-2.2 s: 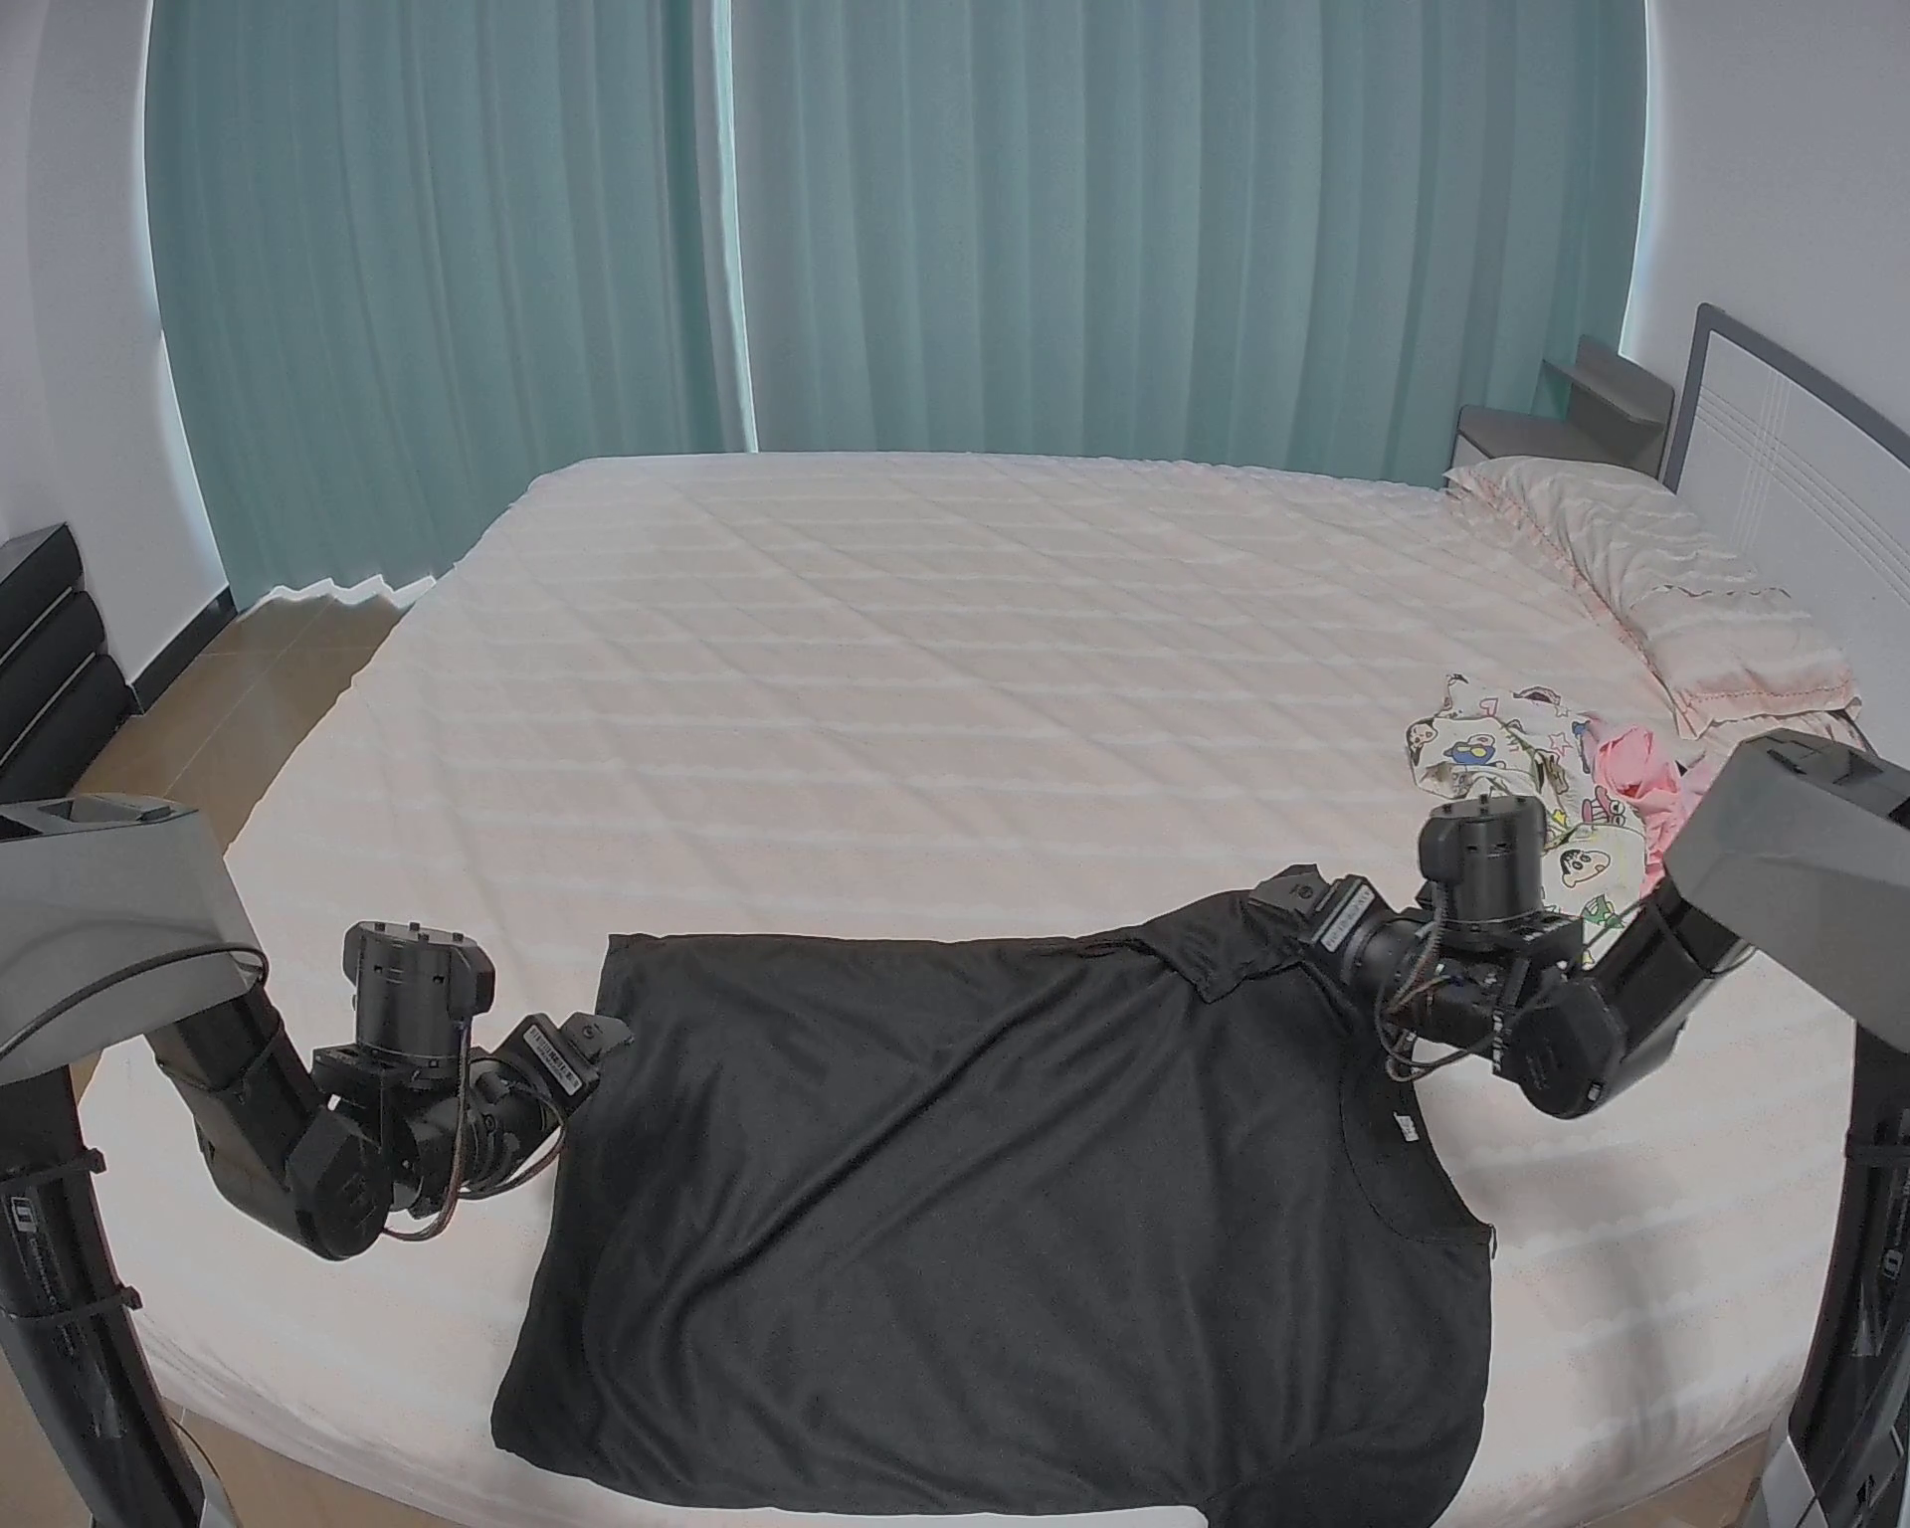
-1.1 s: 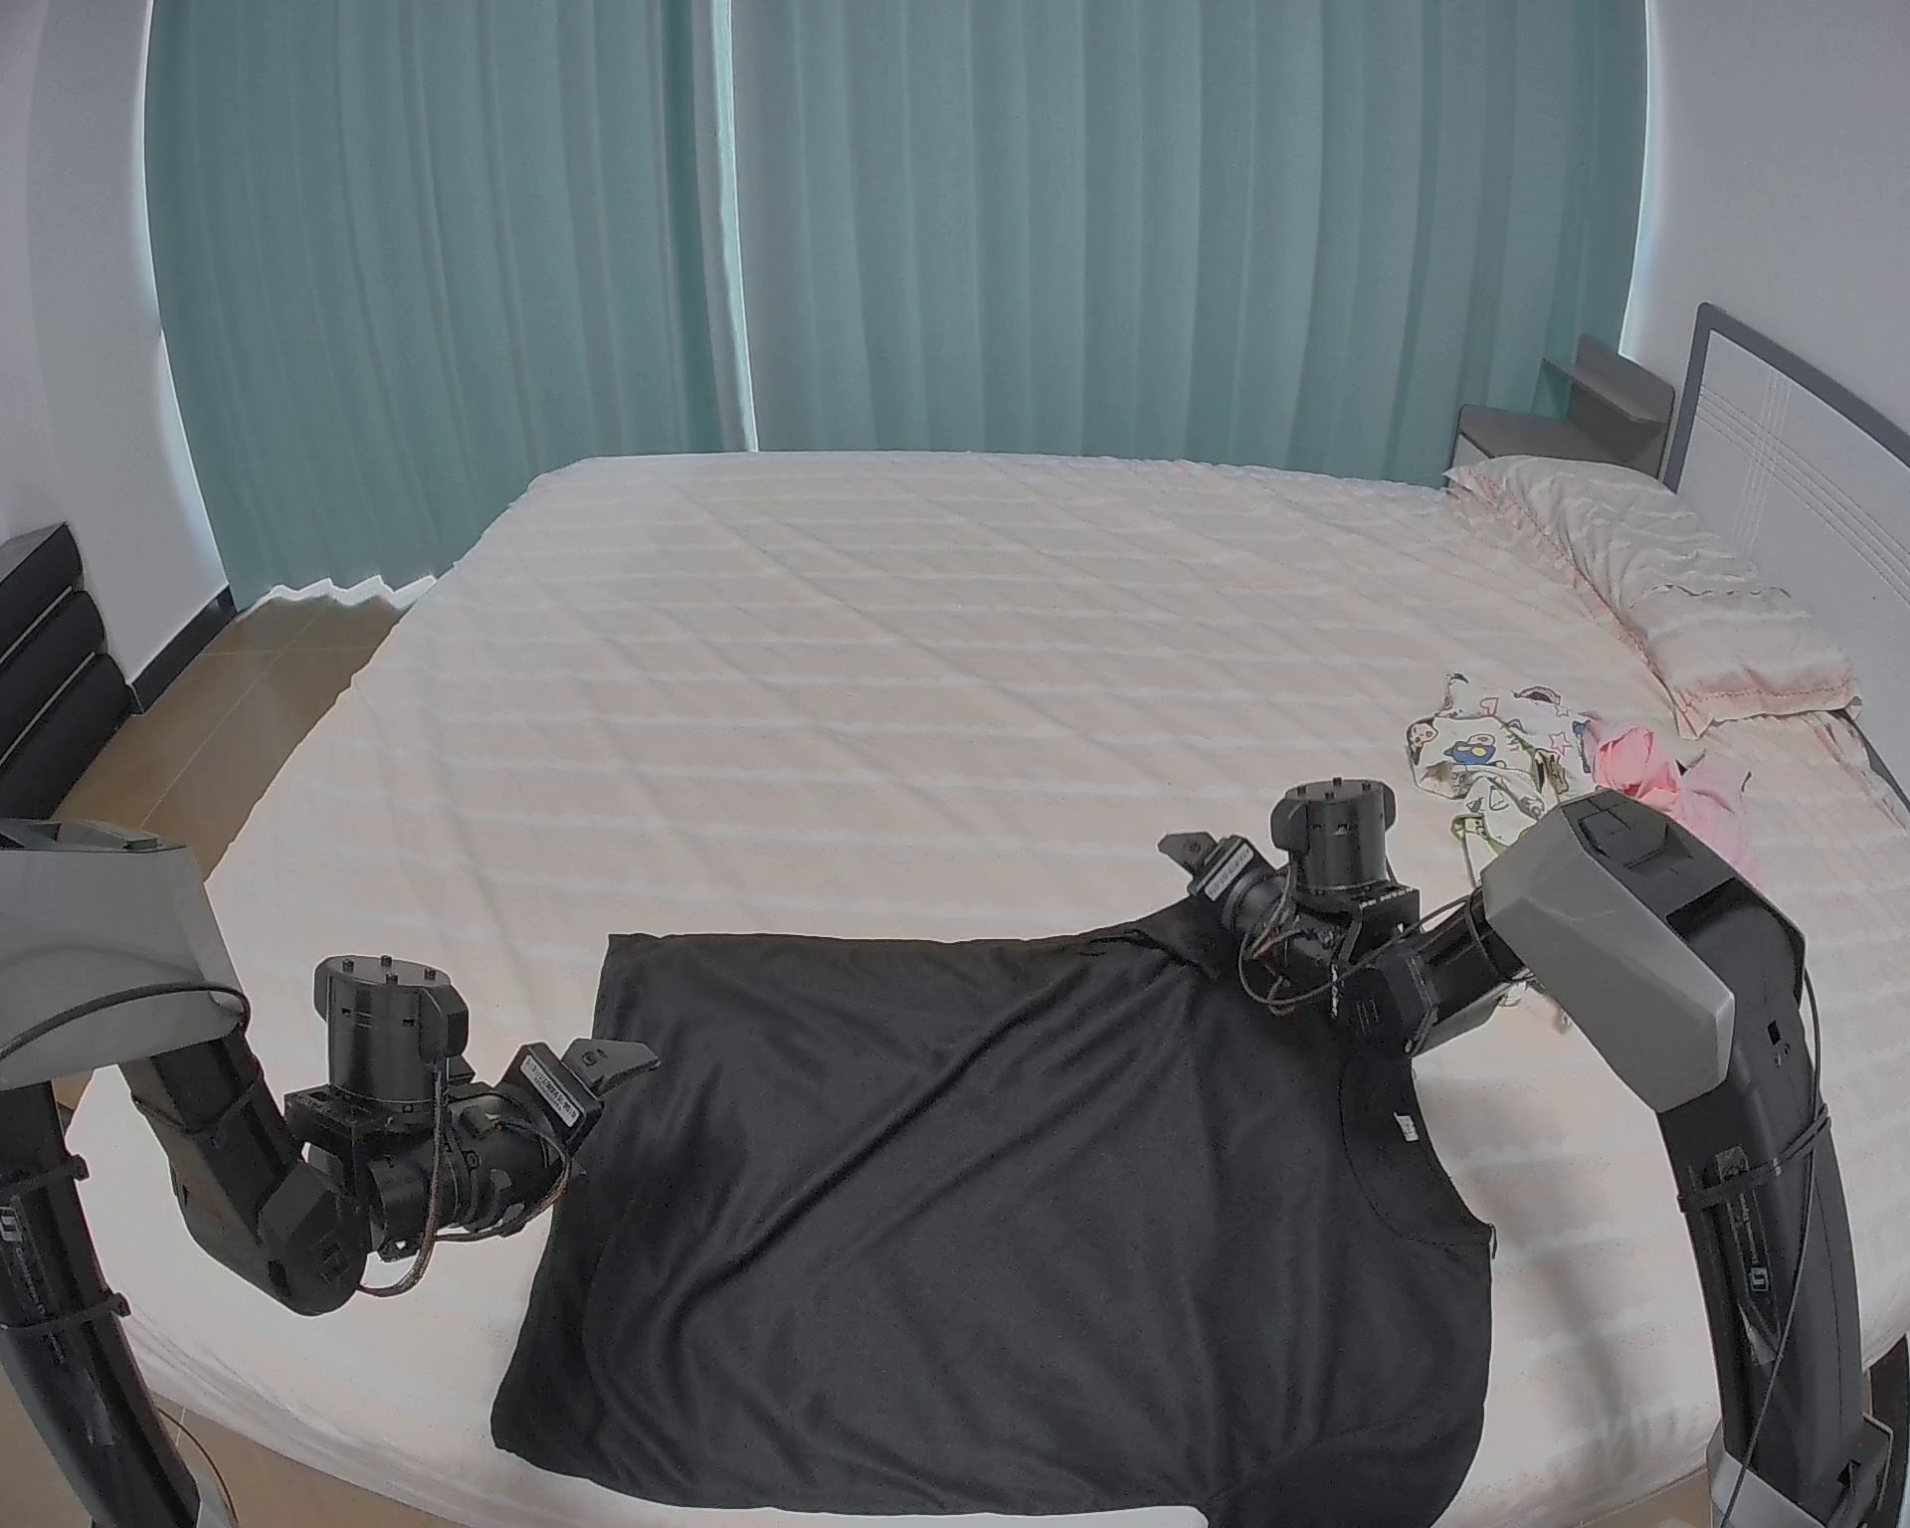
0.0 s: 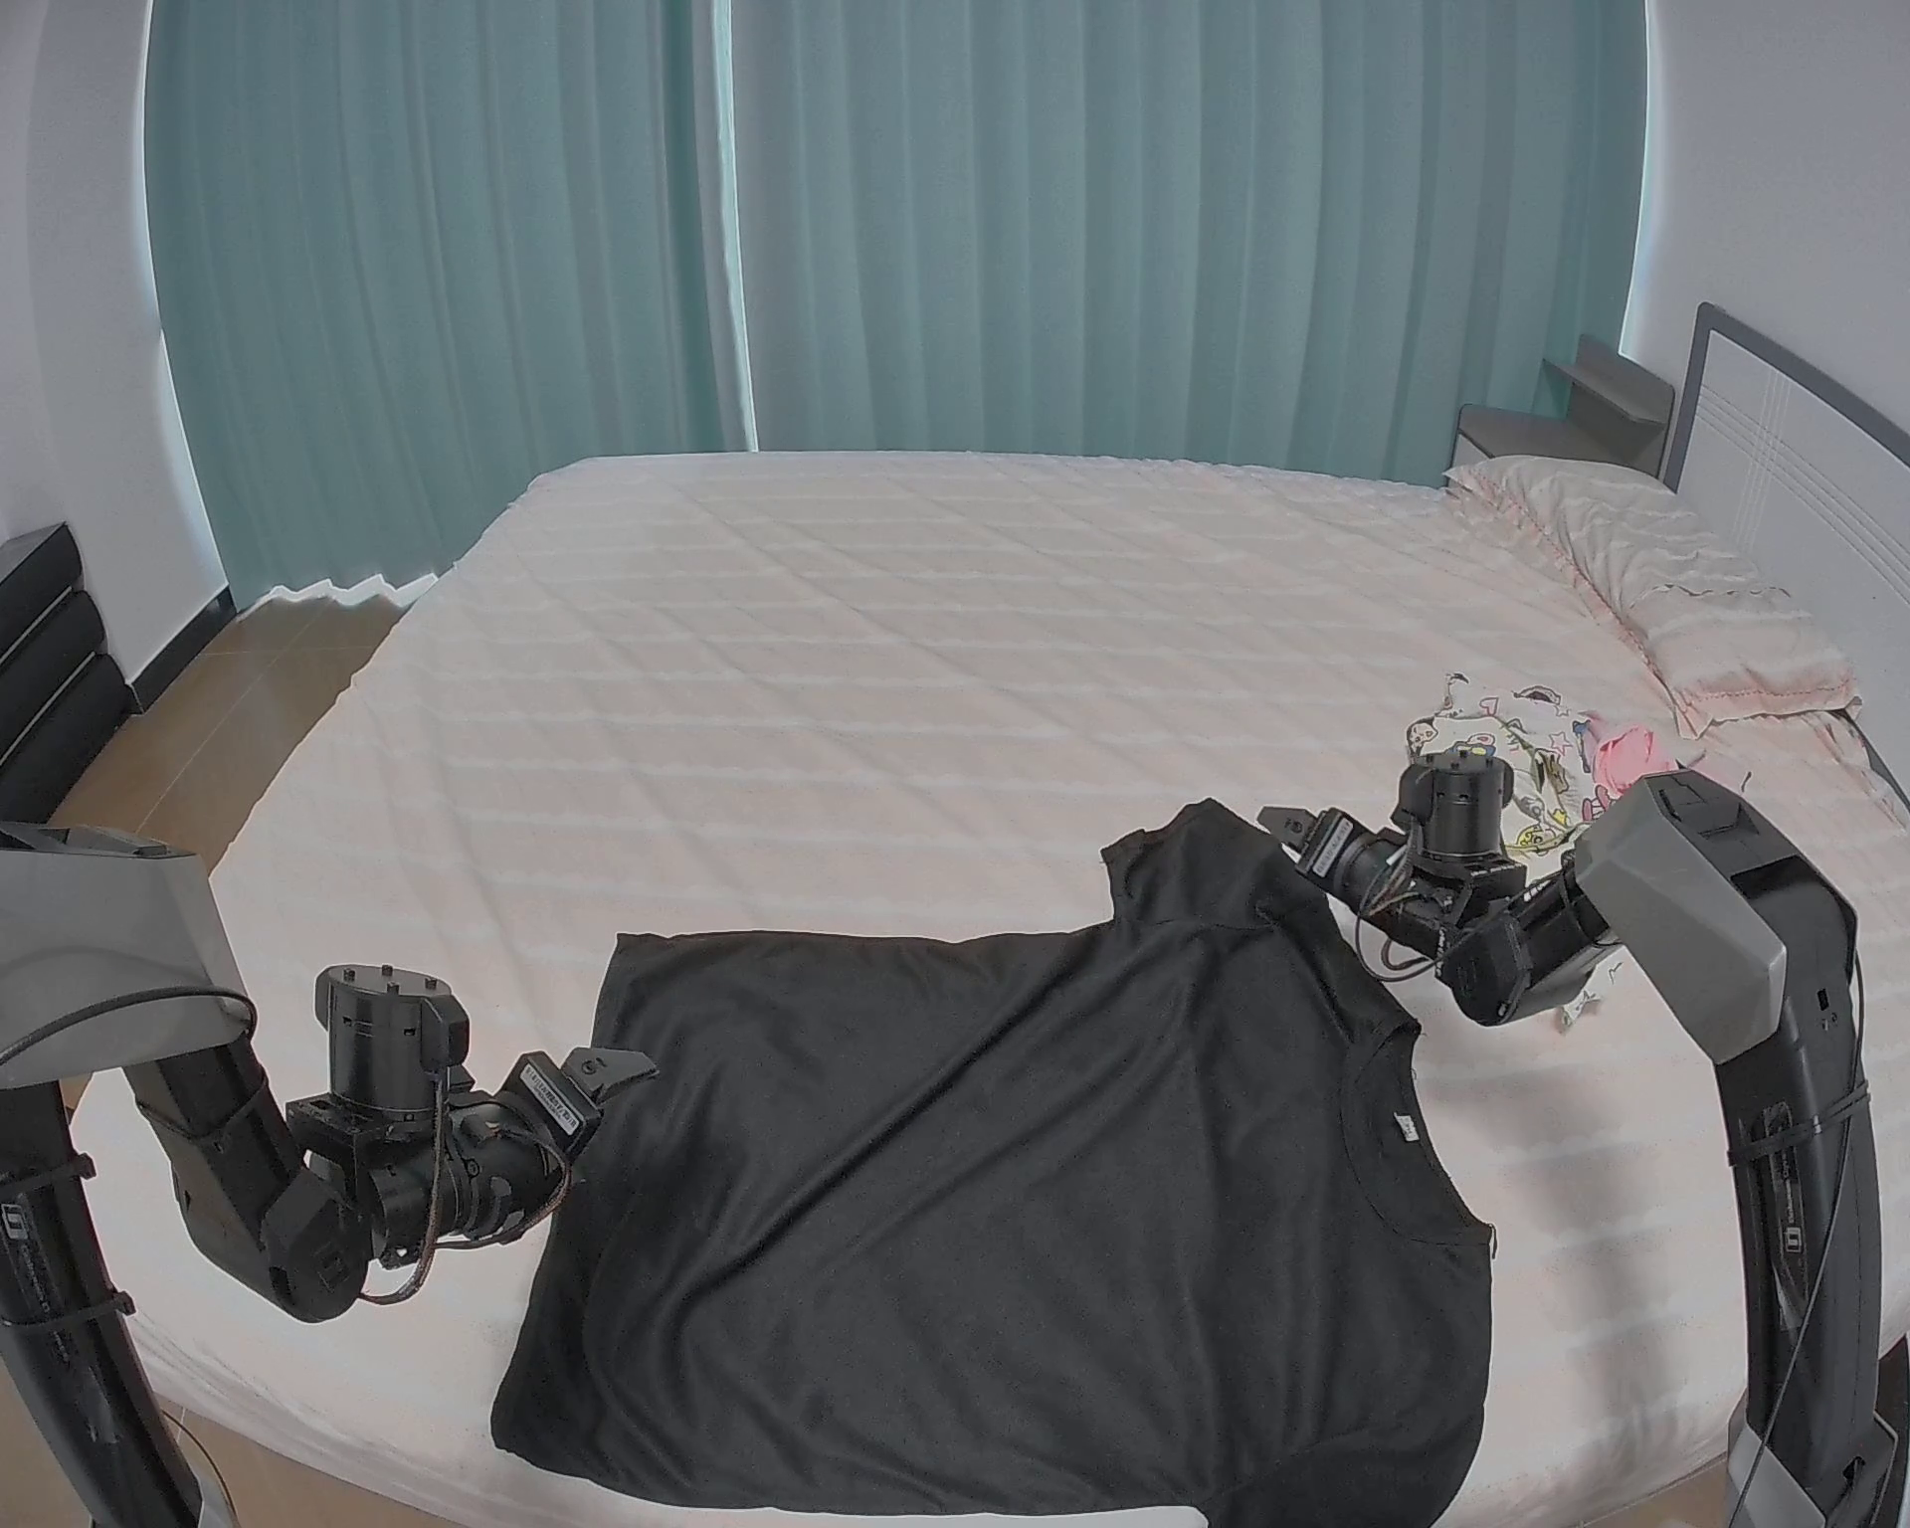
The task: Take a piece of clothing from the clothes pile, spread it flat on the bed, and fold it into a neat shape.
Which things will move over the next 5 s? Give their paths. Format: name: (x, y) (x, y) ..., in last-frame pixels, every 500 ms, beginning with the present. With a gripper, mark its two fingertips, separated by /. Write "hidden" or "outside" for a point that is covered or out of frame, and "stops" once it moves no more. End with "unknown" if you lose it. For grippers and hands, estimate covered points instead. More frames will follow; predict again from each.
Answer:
robot's left gripper: (574, 1170)/(647, 1068) (575, 1173)/(650, 1073) (575, 1174)/(649, 1073) (569, 1169)/(644, 1069) (567, 1037)/(643, 939) (561, 949)/(653, 882) (605, 967)/(699, 909) (652, 935)/(658, 932) (624, 889)/(629, 886) stops
robot's right gripper: (1268, 813)/(1348, 870) (1289, 877)/(1369, 924) (1337, 919)/(1341, 922) (1380, 949)/(1384, 951) (1348, 902)/(1433, 951) (1355, 902)/(1441, 953) (1345, 906)/(1432, 957) (1341, 901)/(1426, 955) (1315, 869)/(1398, 920) (1291, 893)/(1355, 931) (1347, 831)/(1352, 835)

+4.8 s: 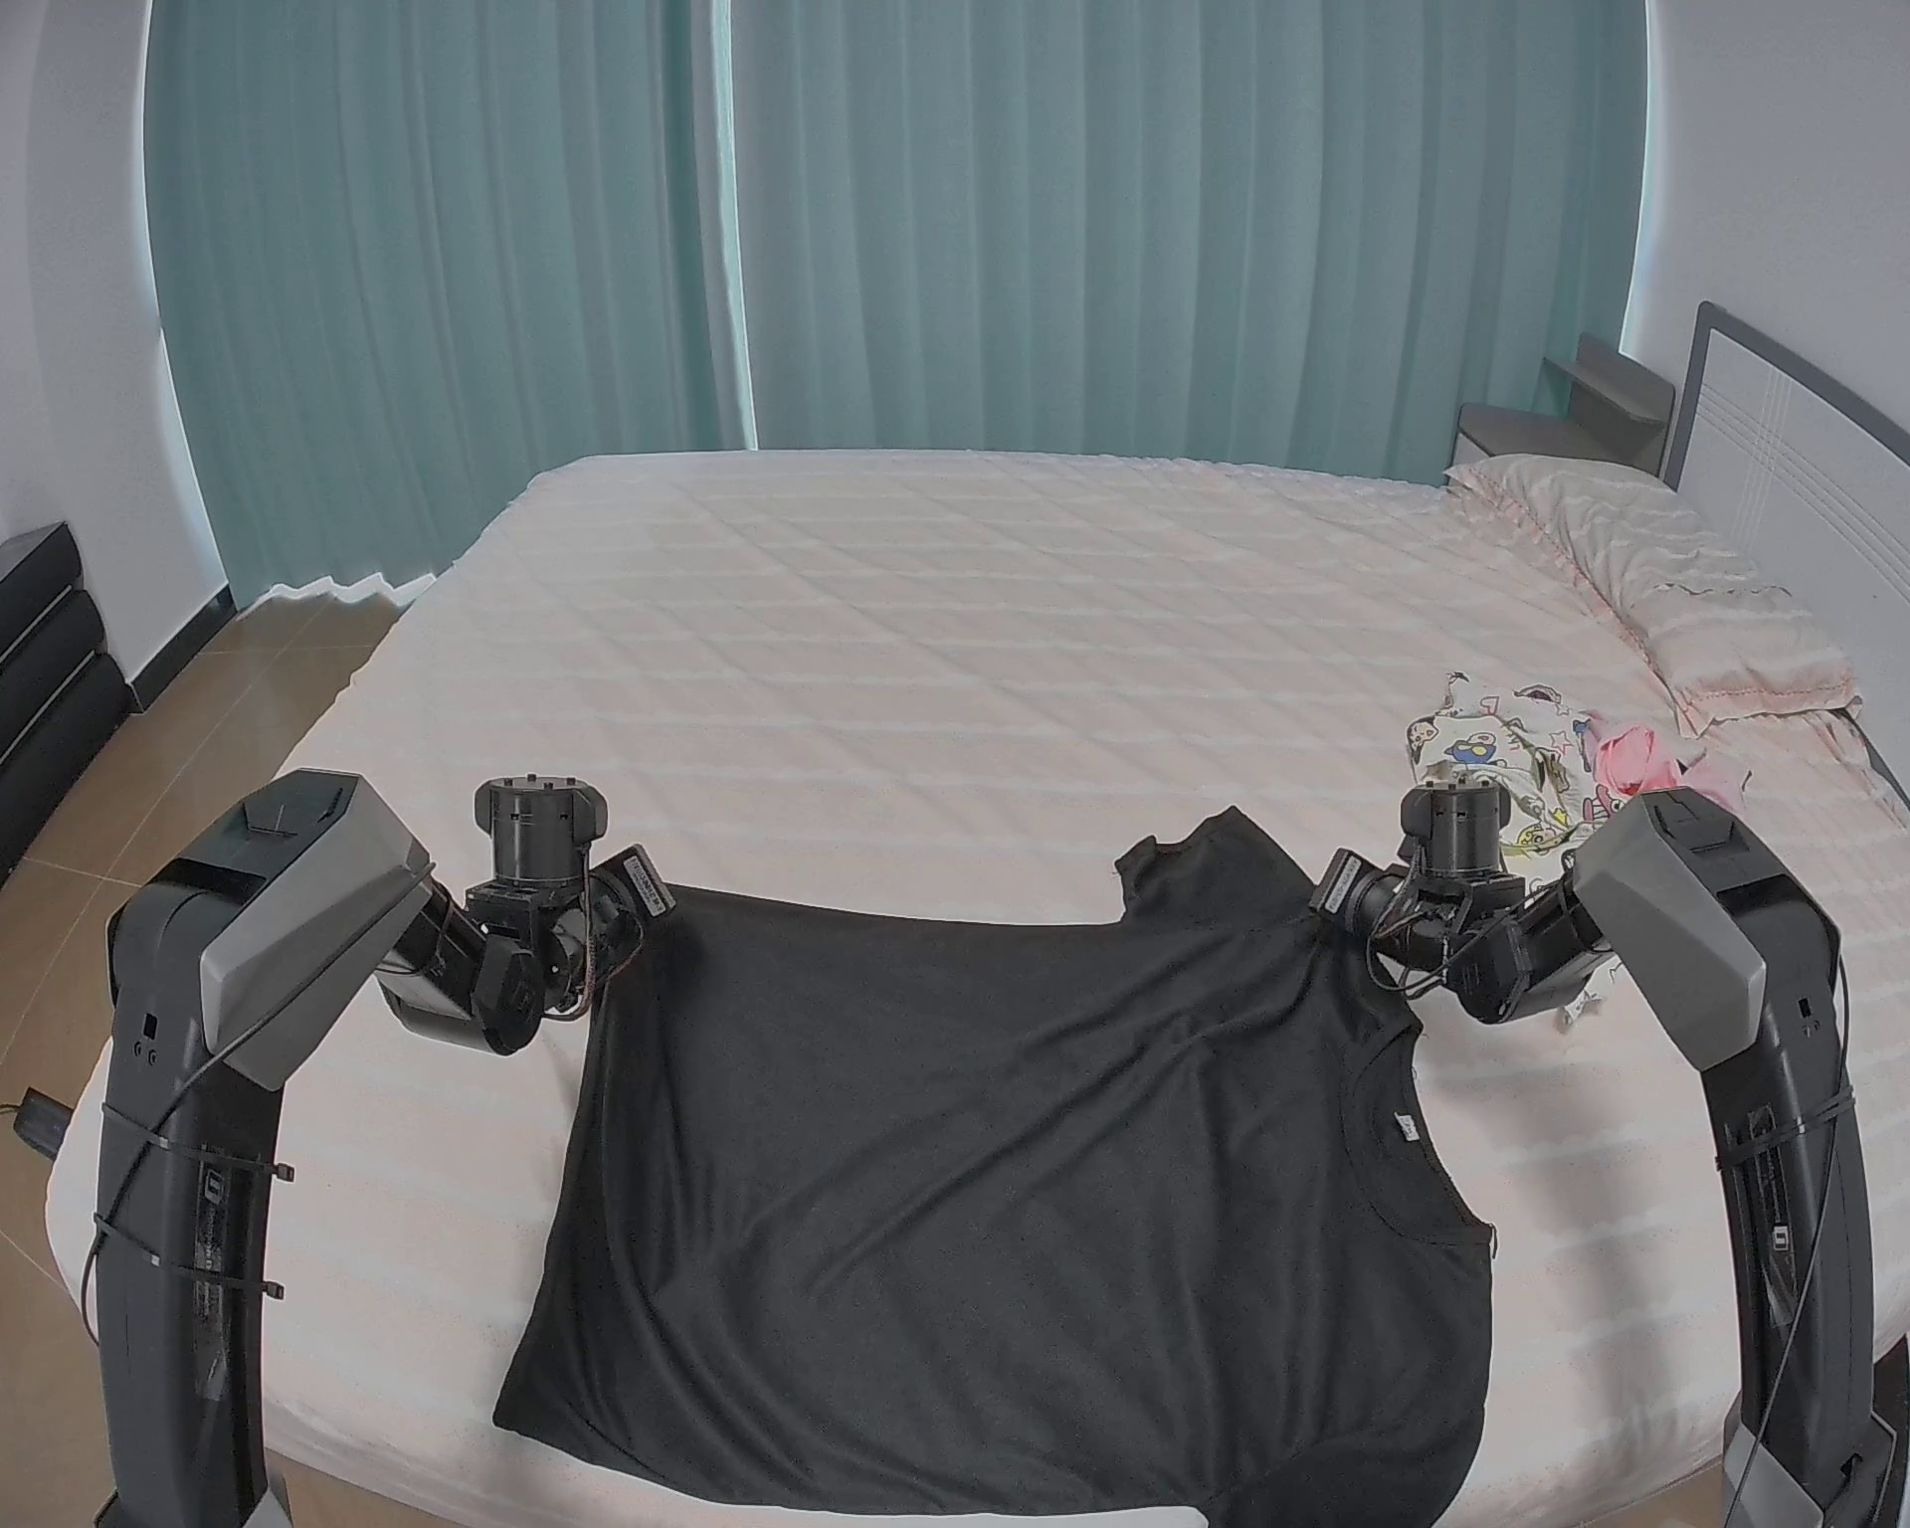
black T-shirt: (1027, 1200) (1027, 1178) (1030, 1188) (1030, 1191) (1030, 1170) (1027, 1074) (1027, 1045) stops
robot's left gripper: (619, 889)/(625, 886) (605, 894)/(611, 891) (595, 916)/(637, 892) (538, 937)/(636, 878) (508, 1093)/(601, 1015) (512, 1216)/(594, 1127) (544, 1250)/(632, 1169) (546, 1249)/(643, 1178) (571, 1252)/(577, 1248) (571, 1280)/(578, 1277) (570, 1278)/(576, 1274)
robot's right gripper: (1328, 889)/(1334, 892) (1348, 812)/(1353, 816) (1319, 823)/(1371, 858) (1344, 839)/(1425, 898) (1379, 919)/(1453, 1003) (1403, 981)/(1463, 1078) (1396, 1021)/(1455, 1117) (1392, 1033)/(1454, 1128) (1394, 1148)/(1482, 1204) (1383, 1182)/(1466, 1226) (1368, 1152)/(1429, 1186)

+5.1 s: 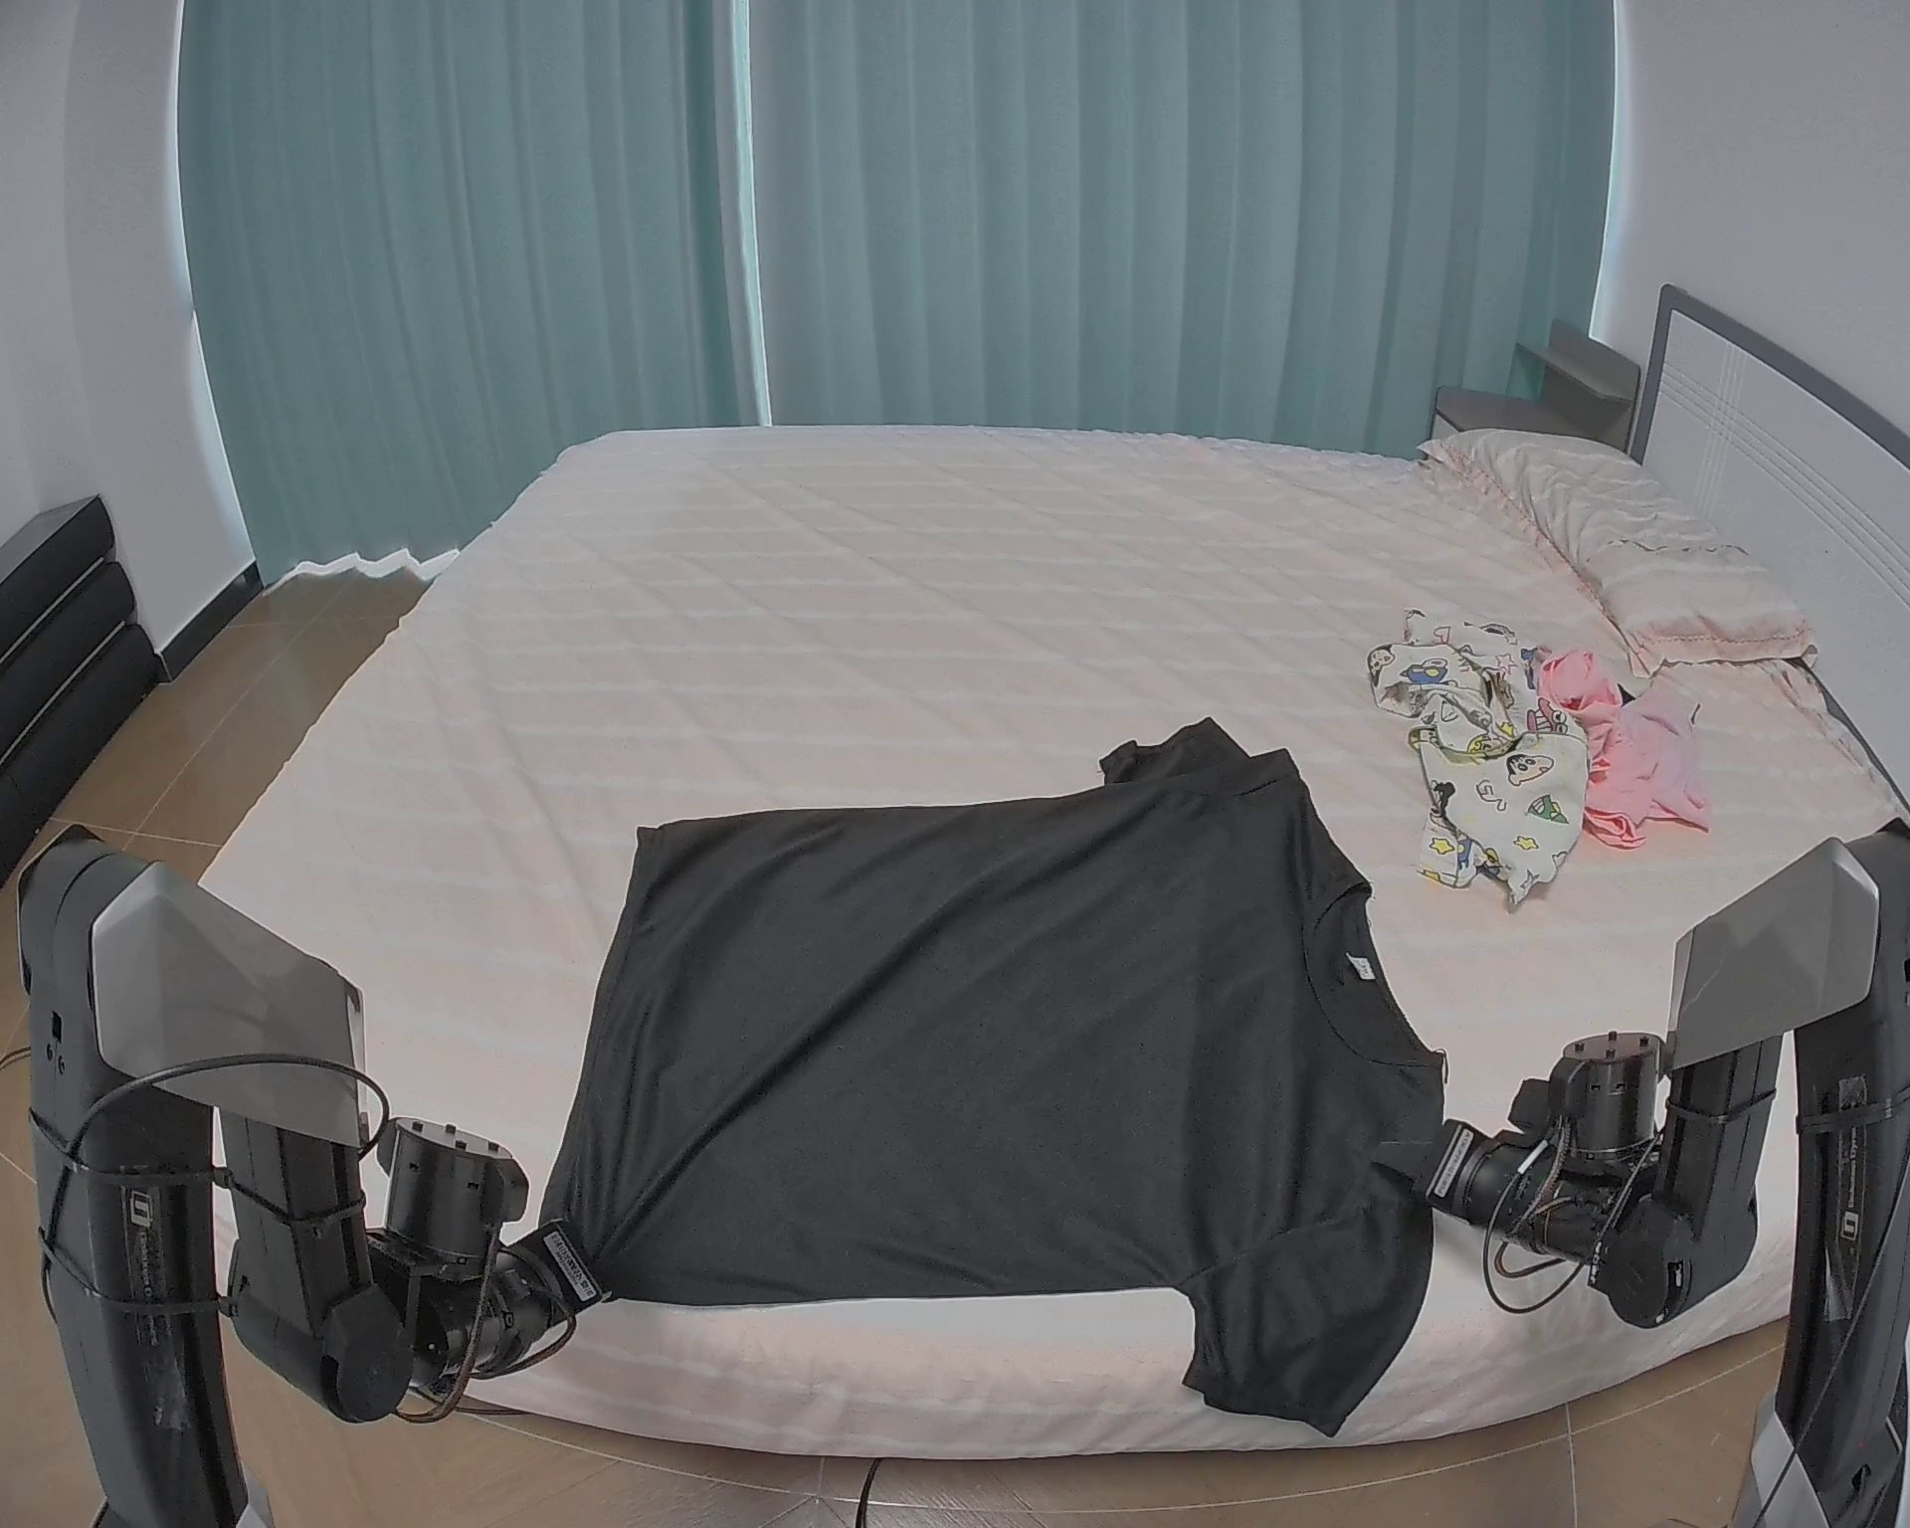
robot's left gripper: (570, 1278)/(576, 1274) (570, 1277)/(577, 1274) (570, 1276)/(577, 1273) (570, 1278)/(577, 1274) (570, 1279)/(577, 1275) (570, 1279)/(577, 1276) (570, 1280)/(577, 1277) (569, 1282)/(576, 1278) (549, 1286)/(556, 1283) (543, 1306)/(551, 1304) (544, 1315)/(551, 1313)
robot's right gripper: (1384, 1148)/(1413, 1165) (1400, 1059)/(1404, 1062) (1380, 1029)/(1457, 1068) (1384, 1148)/(1462, 1188) (1293, 1306)/(1392, 1330) (1293, 1304)/(1393, 1327) (1377, 1317)/(1383, 1318) (1441, 1370)/(1447, 1370) (1484, 1419)/(1490, 1419) (1492, 1419)/(1499, 1419) (1501, 1370)/(1508, 1370)

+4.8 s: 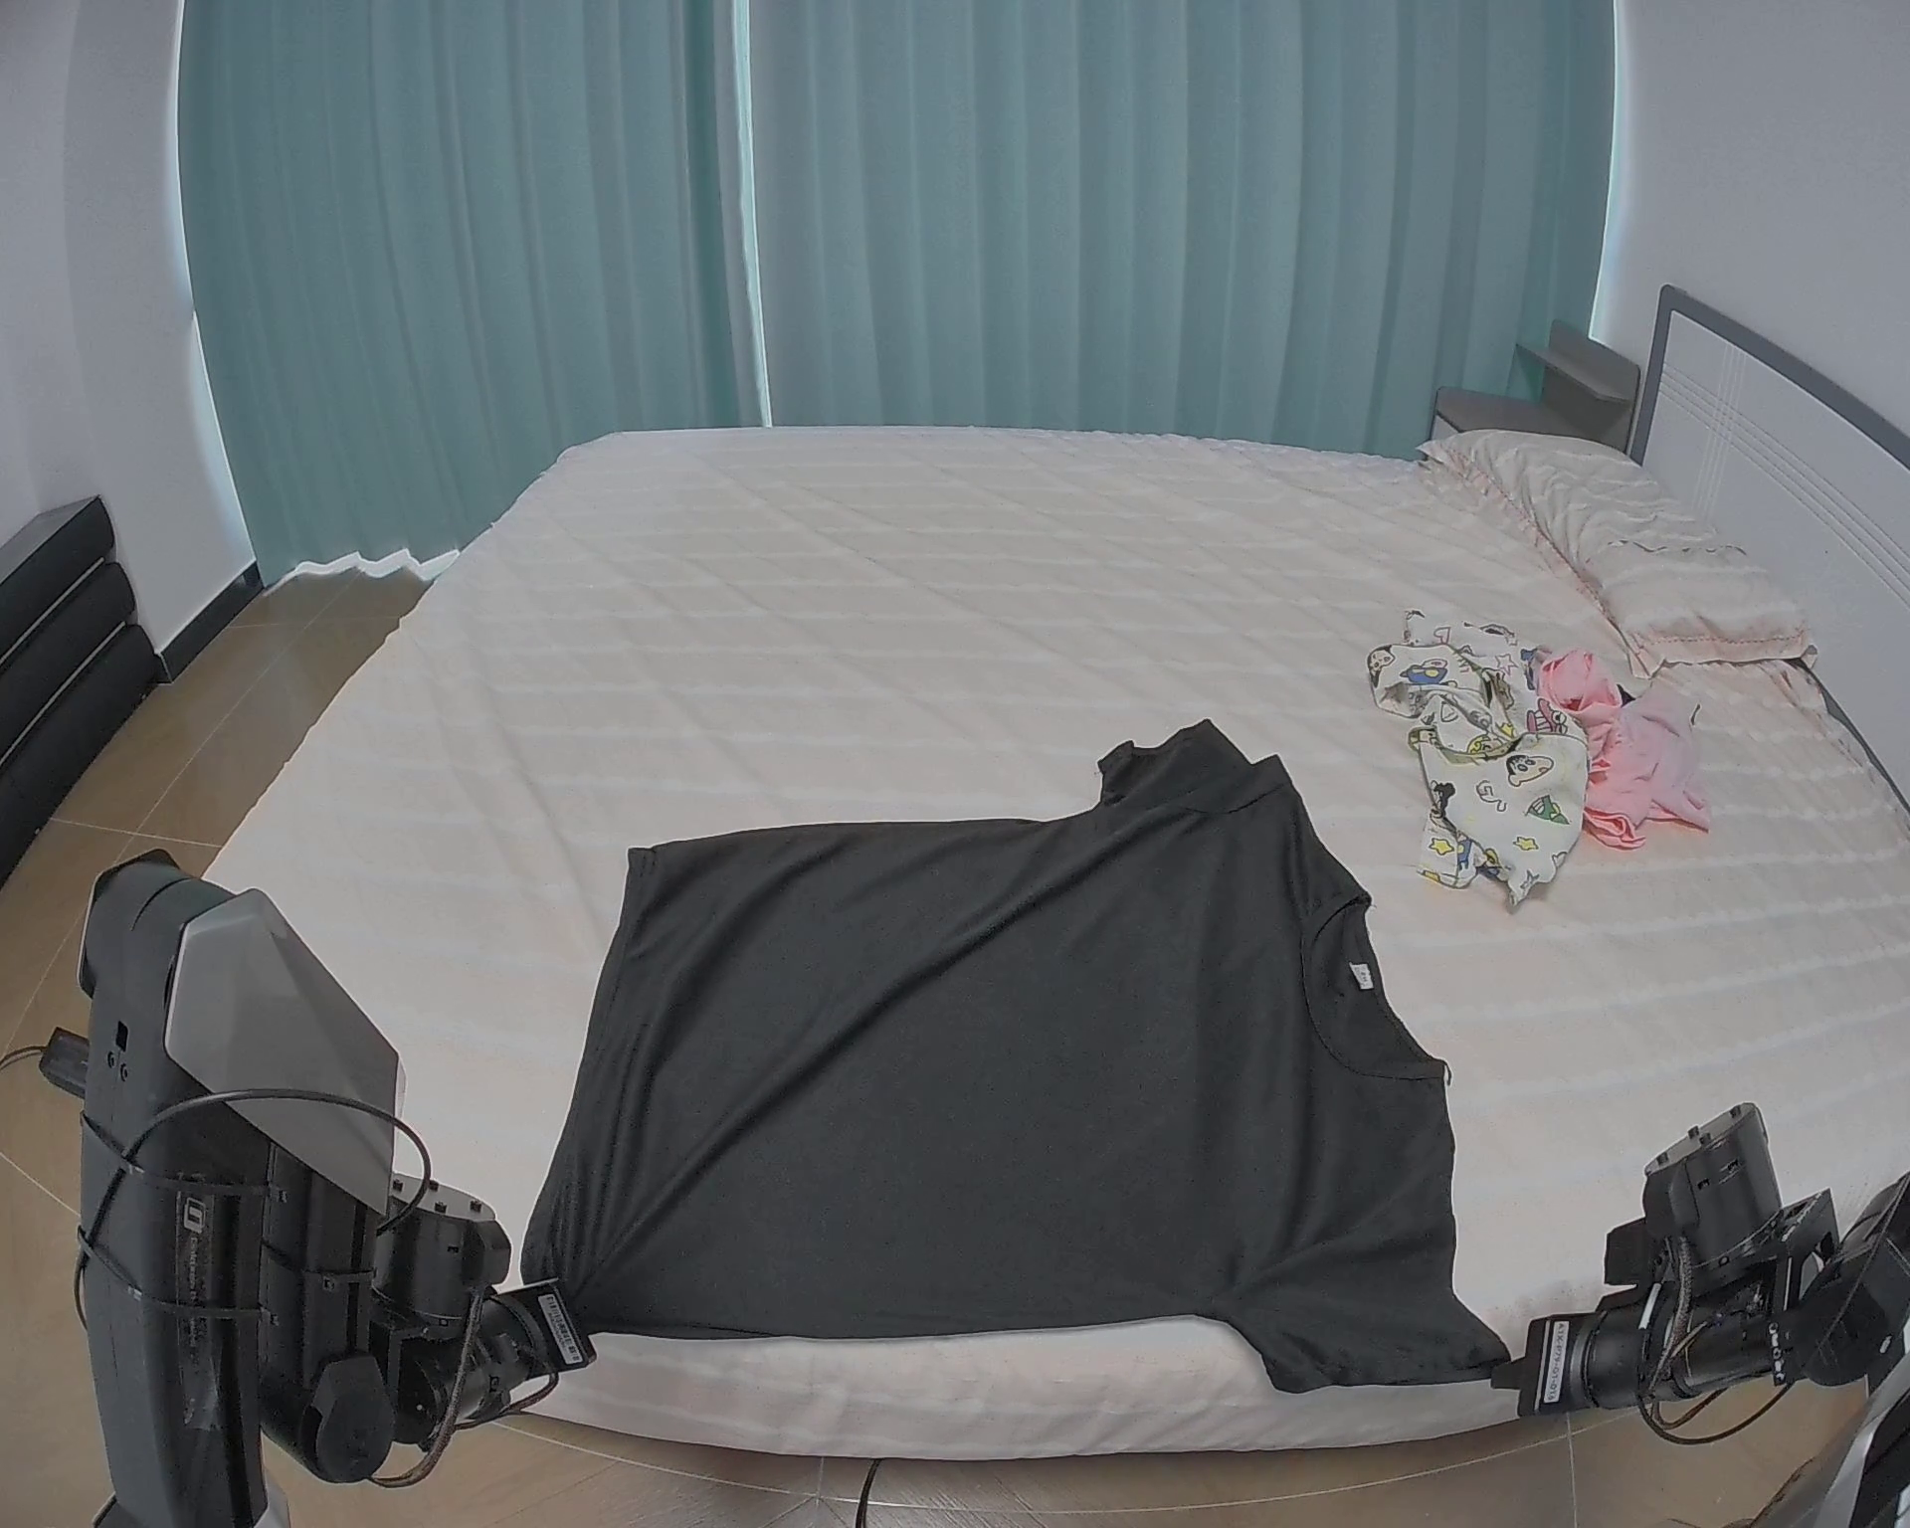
black T-shirt: (1021, 1074) (1018, 1079) (1015, 1110) (1009, 1119) (999, 1087) (997, 1068) (997, 1058) stops
robot's left gripper: (545, 1311)/(553, 1310) (540, 1314)/(549, 1314) (536, 1384)/(545, 1385) (544, 1386)/(553, 1387) (535, 1247)/(544, 1245) (527, 1189)/(536, 1187) (530, 1164)/(538, 1162) (540, 1130)/(548, 1128) (567, 1097)/(574, 1094) (551, 1080)/(613, 1055) (470, 1091)/(579, 1038)
robot's right gripper: (1497, 1373)/(1503, 1372) (1512, 1384)/(1518, 1383) (1525, 1407)/(1531, 1405) (1529, 1372)/(1535, 1370) (1513, 1220)/(1519, 1220) (1491, 1084)/(1498, 1086) (1472, 1008)/(1478, 1009) (1447, 958)/(1453, 960) (1412, 945)/(1419, 947) (1395, 941)/(1401, 943) (1395, 953)/(1402, 955)

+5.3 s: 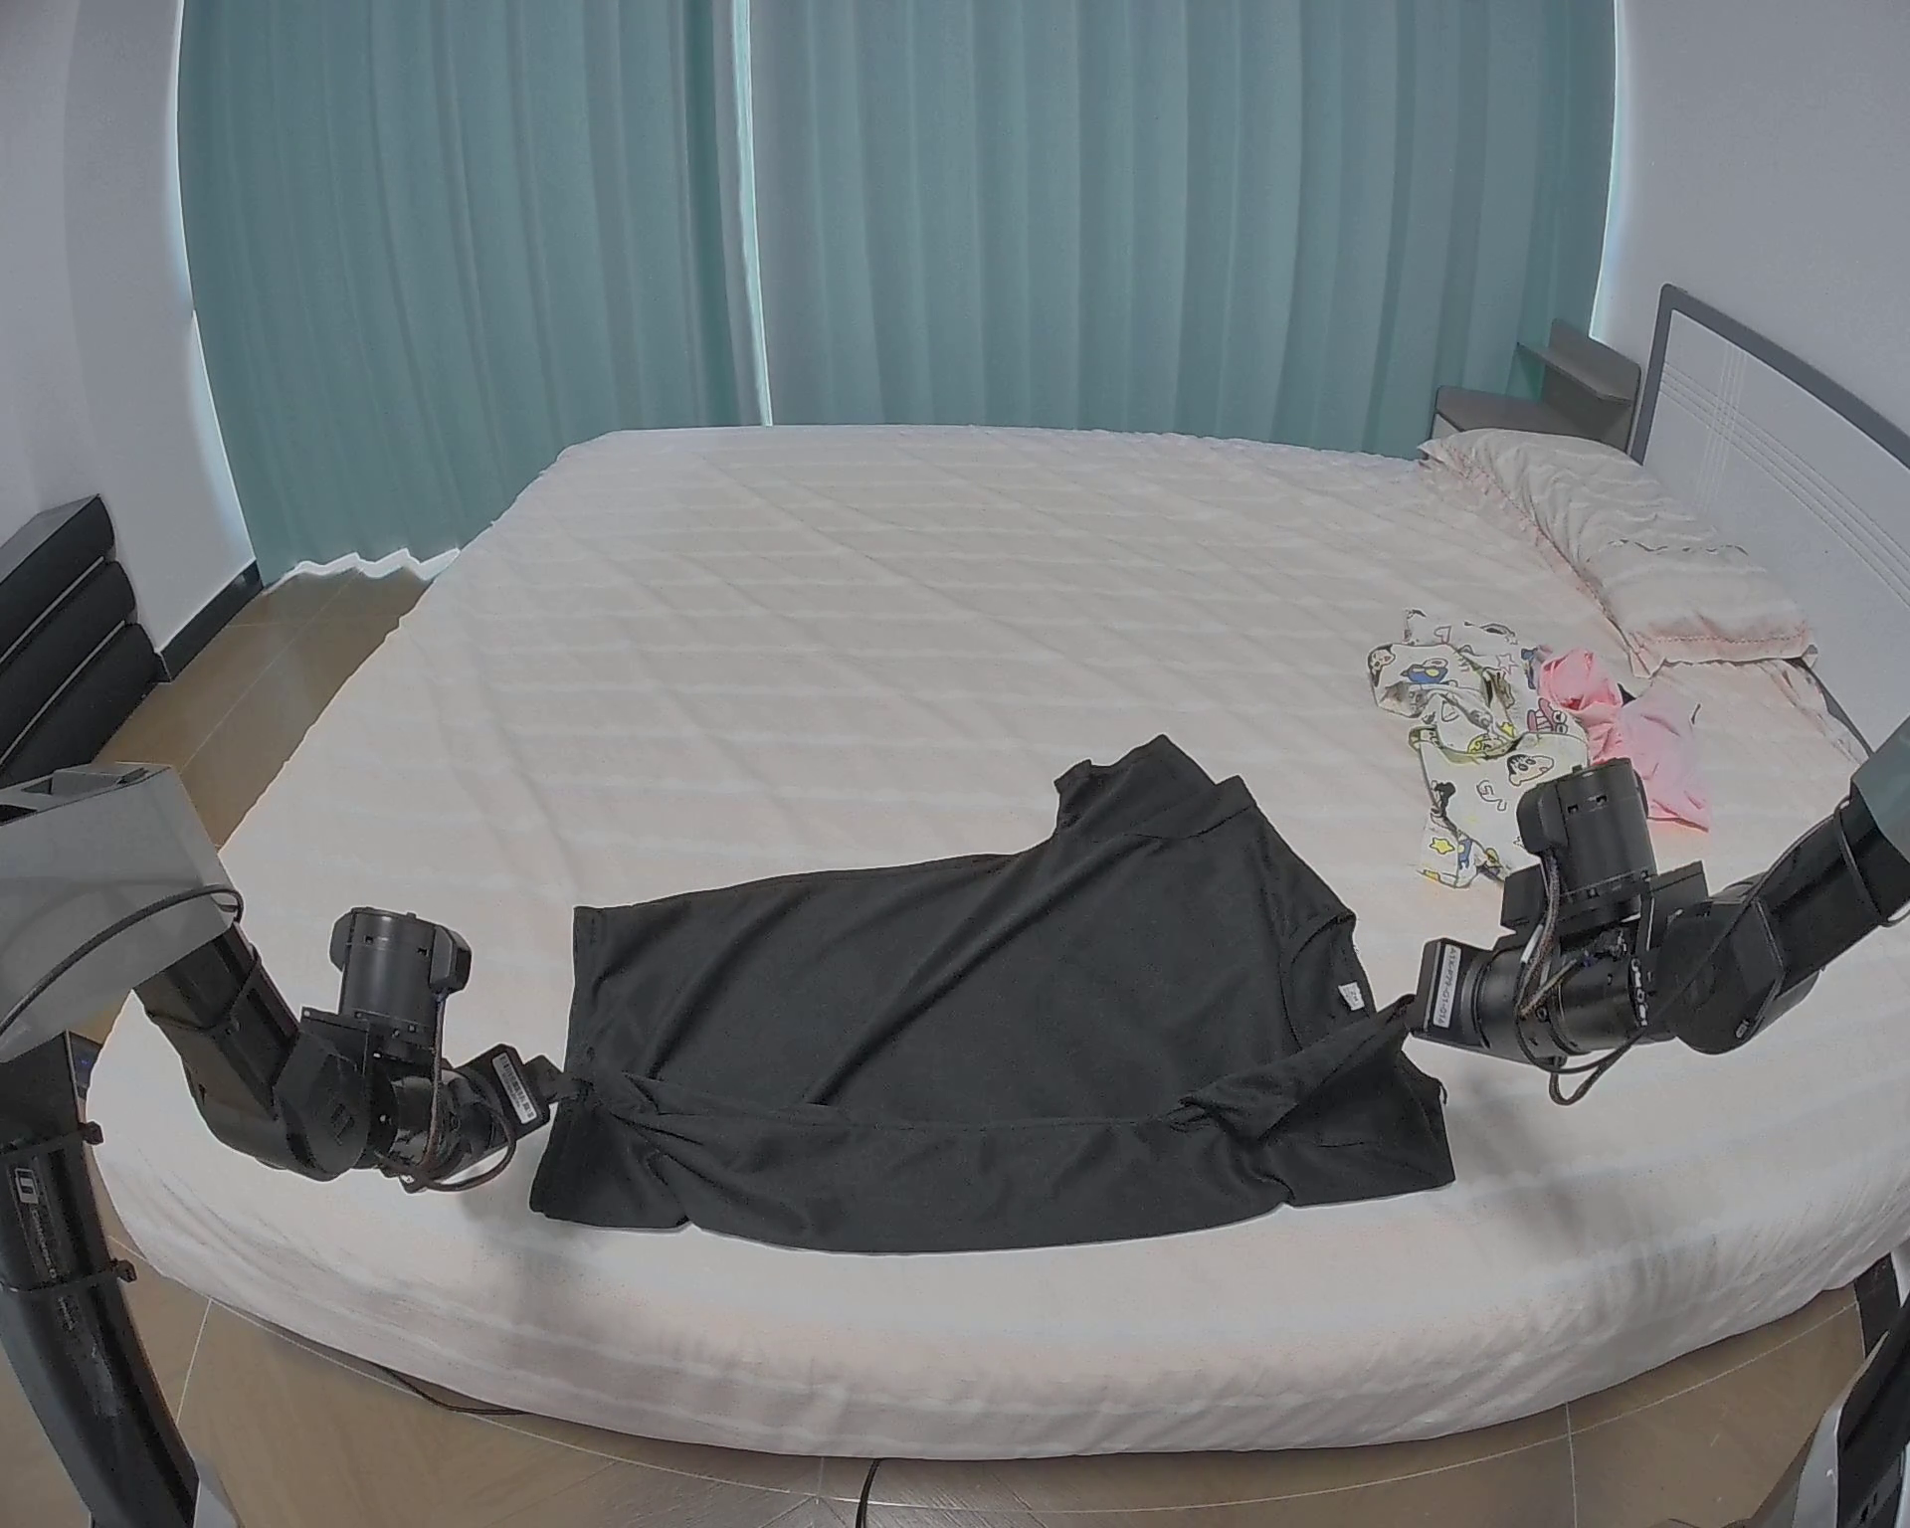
black T-shirt: (997, 1045) (997, 1045) (997, 1077) (998, 1125) stops
robot's left gripper: (461, 1151)/(569, 1092) (480, 1213)/(583, 1143) (475, 1199)/(574, 1121) (516, 1200)/(610, 1121) (542, 1193)/(648, 1127) (580, 1154)/(586, 1150) (543, 1145)/(549, 1141) stops
robot's right gripper: (1411, 1015)/(1418, 1017) (1379, 1105)/(1499, 1125) (1383, 1114)/(1489, 1162) (1387, 1146)/(1489, 1193) (1383, 1155)/(1486, 1200) (1382, 1130)/(1484, 1176) (1373, 1097)/(1473, 1126) (1341, 1135)/(1436, 1141) (1326, 1179)/(1421, 1178) (1374, 1182)/(1386, 1182) (1394, 1124)/(1399, 1125)

